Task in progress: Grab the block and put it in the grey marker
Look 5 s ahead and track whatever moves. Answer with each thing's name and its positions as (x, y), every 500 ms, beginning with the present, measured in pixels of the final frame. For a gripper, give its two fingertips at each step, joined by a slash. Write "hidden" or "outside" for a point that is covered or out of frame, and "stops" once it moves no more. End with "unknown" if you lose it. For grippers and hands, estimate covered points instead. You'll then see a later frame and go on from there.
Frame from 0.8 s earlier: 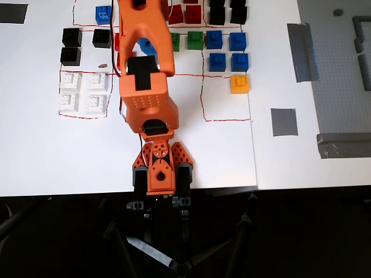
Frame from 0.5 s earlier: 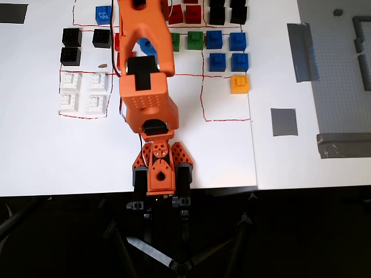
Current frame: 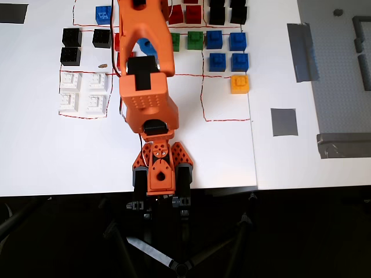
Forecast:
orange and blue gripper: (149, 59)/(148, 39) (132, 61)/(129, 42) (94, 79)/(88, 58) (65, 101)/(64, 76) (72, 105)/(71, 81) (82, 110)/(82, 86) (91, 113)/(92, 91) (94, 113)/(95, 95) (99, 102)/(99, 85) (111, 74)/(108, 57) (182, 60)/(183, 42)

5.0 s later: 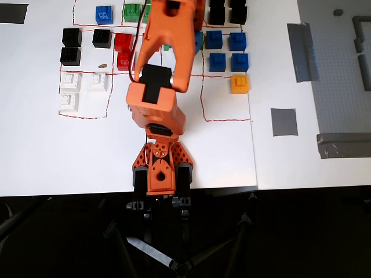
orange and blue gripper: (182, 60)/(183, 42) (242, 76)/(243, 59) (275, 105)/(276, 88) (282, 117)/(282, 100) (284, 123)/(284, 105) (285, 125)/(285, 108) (285, 126)/(285, 106) (286, 126)/(286, 104) (282, 102)/(283, 79) (235, 66)/(236, 44) (186, 54)/(187, 33)

